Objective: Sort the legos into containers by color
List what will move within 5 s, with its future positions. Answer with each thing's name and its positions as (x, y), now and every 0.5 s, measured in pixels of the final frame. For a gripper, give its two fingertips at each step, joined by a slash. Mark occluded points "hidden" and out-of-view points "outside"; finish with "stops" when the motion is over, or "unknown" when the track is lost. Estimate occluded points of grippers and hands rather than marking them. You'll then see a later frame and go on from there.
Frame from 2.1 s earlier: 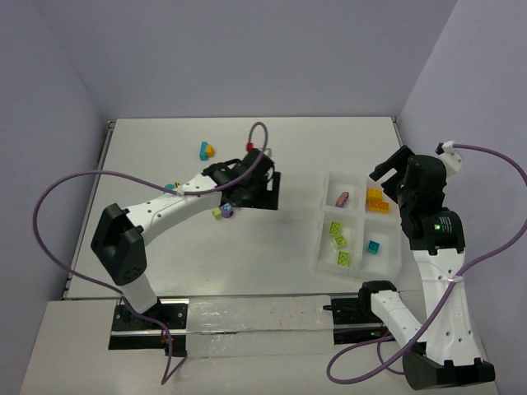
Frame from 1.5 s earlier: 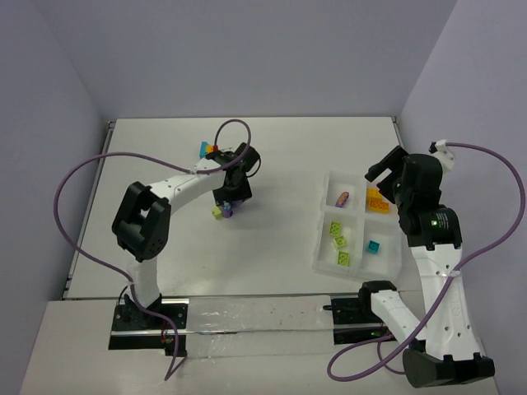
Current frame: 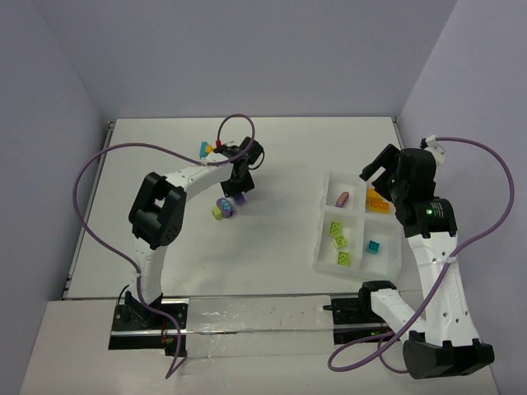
purple curved lego with orange pattern: (238, 197) (241, 197) (255, 184) (271, 164) (274, 164) (274, 168) (274, 167) (276, 164) (282, 169) (291, 177) (291, 183)
small teal lego brick: hidden hidden hidden (280, 163) (280, 167) hidden hidden hidden hidden (384, 244) (381, 251)
left gripper: (230, 197)/(249, 190) (236, 198)/(249, 193) (249, 185)/(259, 181) (269, 167)/(275, 162) (273, 168)/(278, 162) (273, 171)/(278, 165) (273, 170)/(279, 164) (275, 168)/(280, 162) (281, 173)/(288, 167) (290, 180)/(297, 175) (289, 185)/(296, 180)
right gripper: (360, 176)/(372, 185) (359, 176)/(372, 185) (348, 174)/(363, 185) (308, 196)/(325, 211) (287, 188)/(305, 210) (274, 172)/(287, 190) (284, 175)/(293, 188) (305, 186)/(314, 200) (333, 201)/(346, 219) (365, 219)/(384, 242) (342, 201)/(360, 220)

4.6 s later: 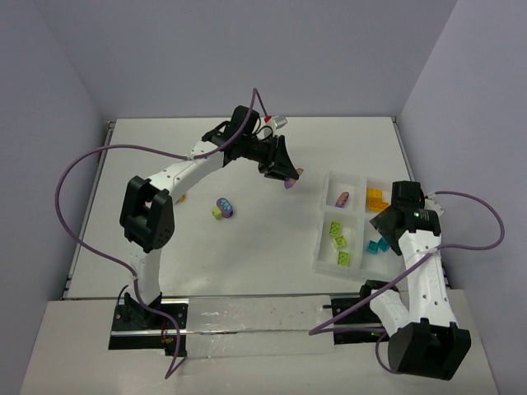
purple curved lego with orange pattern: (293, 179) (291, 184) (289, 186) (289, 183) (288, 180) (300, 172) (321, 169) (344, 182) (344, 184) (339, 184) (339, 184)
small teal lego brick: (384, 244) (380, 252) (378, 258) stops
left gripper: (291, 181)/(299, 176) (289, 186)/(296, 181) (287, 188)/(294, 183) (287, 184)/(293, 180) (287, 180)/(292, 176) (286, 183)/(293, 177) (268, 185)/(280, 179) (215, 185)/(241, 179) (199, 176)/(226, 171) (190, 164)/(217, 160) (198, 149)/(221, 147)
right gripper: (371, 222)/(392, 247) (334, 195)/(352, 213) (309, 178)/(323, 190) (300, 173)/(311, 182) (292, 169)/(299, 175) (302, 163)/(308, 169) (322, 159)/(329, 167) (341, 171)/(351, 179) (340, 169)/(351, 175) (334, 163)/(347, 166) (333, 165)/(346, 167)

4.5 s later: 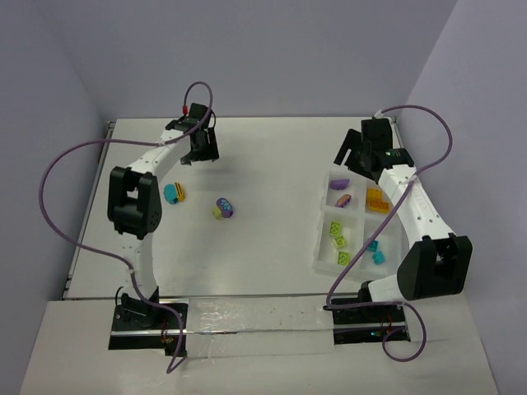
long teal lego brick: hidden (203, 151) (221, 156) (241, 163) (259, 169) (262, 170) (263, 170) (265, 170) (282, 169) (285, 175) (279, 191)
small yellow-orange lego brick: hidden (210, 151) (228, 155) (248, 160) (267, 165) hidden hidden (271, 166) (292, 165) (293, 171) (285, 187)
left gripper: (190, 164)/(217, 160) (198, 149)/(221, 147) (218, 157)/(236, 155) (240, 166)/(252, 162) (260, 174)/(268, 170) (263, 172)/(270, 167) (262, 171)/(272, 163) (258, 172)/(272, 159) (246, 172)/(256, 163) (250, 185)/(266, 179) (261, 206)/(279, 201)
right gripper: (334, 163)/(347, 166) (333, 165)/(346, 167) (315, 172)/(330, 179) (296, 179)/(312, 192) (277, 185)/(294, 202) (271, 170)/(282, 187) (268, 162)/(275, 177) (270, 163)/(277, 175) (289, 170)/(298, 172) (289, 172)/(298, 177) (281, 184)/(288, 191)

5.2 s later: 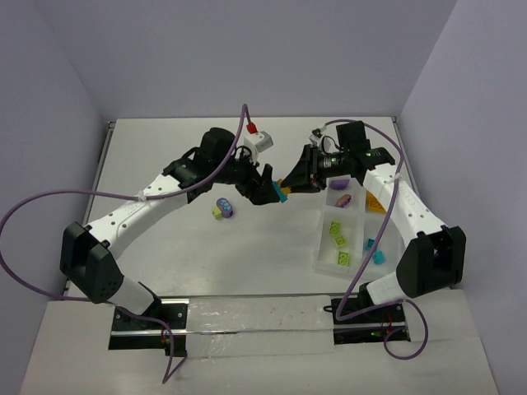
long teal lego brick: (279, 192) (280, 193) (281, 195) (280, 200) (281, 202) (280, 200) (275, 193) (271, 187) (270, 185) (273, 183) (293, 177)
small yellow-orange lego brick: (285, 188) (285, 188) (285, 190) (301, 176) (359, 183) (387, 192) hidden hidden hidden hidden hidden
left gripper: (262, 204)/(280, 200) (265, 204)/(281, 201) (272, 201)/(282, 198) (273, 202)/(281, 200) (275, 203)/(283, 201) (275, 200)/(282, 198) (272, 194)/(279, 190) (268, 188)/(275, 183) (267, 186)/(274, 181) (263, 184)/(271, 178) (244, 175)/(261, 168)
right gripper: (281, 184)/(288, 192) (281, 185)/(288, 193) (281, 187)/(288, 194) (297, 173)/(305, 181) (354, 178)/(363, 188) (361, 183)/(372, 197) (320, 182)/(334, 201) (280, 180)/(295, 205) (270, 177)/(280, 198) (270, 173)/(277, 190) (292, 167)/(298, 185)

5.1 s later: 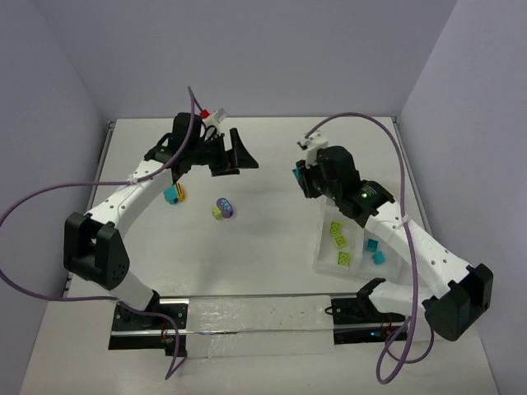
long teal lego brick: (297, 175) (356, 192) hidden (375, 248) stops
purple oval lego with blue pattern: (225, 207) (225, 207) (225, 207) (225, 207) (225, 207) (225, 207) (225, 207) (225, 207) (226, 206) (228, 205) (240, 188)
left gripper: (240, 174)/(259, 166) (211, 163)/(233, 157) (198, 165)/(221, 159) (197, 169)/(221, 162) (195, 191)/(221, 185) (208, 213)/(232, 215) (208, 214)/(227, 220) (210, 213)/(225, 218) (215, 213)/(224, 217) (216, 215)/(223, 217) (227, 203)/(235, 200)
right gripper: (296, 166)/(302, 184) (363, 203)/(363, 223) (370, 230)/(382, 248) (358, 215)/(375, 236) (330, 195)/(343, 200) (323, 196)/(337, 201) (322, 195)/(336, 200) (322, 195)/(336, 200) (321, 195)/(335, 200) (321, 195)/(335, 200) (290, 183)/(309, 188)

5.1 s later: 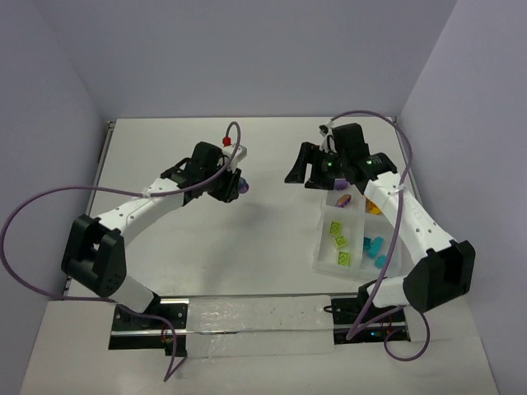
purple oval lego with blue pattern: (241, 185) (247, 180) (249, 179) (249, 180) (262, 171) (337, 173) (348, 187) (344, 199) stops
left gripper: (228, 202)/(237, 197) (234, 200)/(245, 195) (235, 200)/(246, 194) (236, 200)/(246, 194) (237, 202)/(249, 196) (286, 211)/(297, 207) (308, 227)/(318, 226) (320, 233)/(330, 233) (316, 234)/(331, 236) (248, 203)/(271, 203) (158, 196)/(188, 176)
right gripper: (285, 181)/(305, 186) (265, 181)/(282, 189) (253, 175)/(267, 185) (245, 177)/(254, 182) (261, 170)/(270, 175) (334, 171)/(343, 178) (353, 172)/(363, 181) (364, 160)/(376, 170) (368, 160)/(379, 169) (363, 159)/(376, 168) (357, 156)/(371, 167)

